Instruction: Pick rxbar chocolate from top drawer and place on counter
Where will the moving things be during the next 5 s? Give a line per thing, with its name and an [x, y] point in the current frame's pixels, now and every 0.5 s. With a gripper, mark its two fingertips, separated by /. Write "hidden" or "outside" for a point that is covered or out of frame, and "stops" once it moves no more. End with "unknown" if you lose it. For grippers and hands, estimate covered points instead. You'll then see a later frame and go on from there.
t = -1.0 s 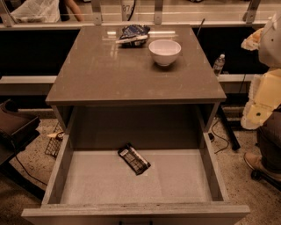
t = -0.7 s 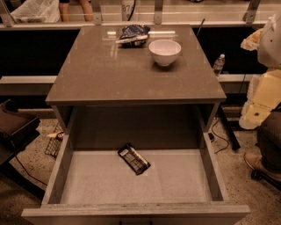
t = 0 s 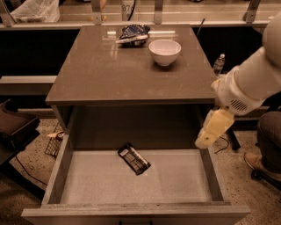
black rxbar chocolate bar: [134, 159] [134, 159] [134, 159] [134, 159] [134, 159] [134, 159] [134, 159] [132, 163] [131, 164] [132, 152] [130, 121]
robot gripper with yellow fingers: [201, 146]/[200, 138] [175, 167]/[178, 155] [161, 173]/[167, 159] [149, 174]/[158, 157] [130, 181]/[143, 160] [120, 181]/[135, 156] [116, 176]/[128, 155] [122, 170]/[130, 158] [123, 168]/[130, 160] [124, 157]/[130, 148] [122, 127]/[128, 117]

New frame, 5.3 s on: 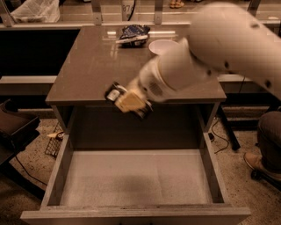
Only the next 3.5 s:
black rxbar chocolate bar: [129, 101] [94, 68] [66, 50] [62, 51] [72, 54] [90, 52] [95, 52] [93, 53]
robot gripper with yellow fingers: [120, 107]/[127, 97] [84, 73]/[91, 63] [55, 54]/[63, 44] [51, 56]/[59, 46] [61, 58]/[69, 48] [80, 53]/[86, 46] [85, 52]/[92, 46] [83, 53]/[90, 47]

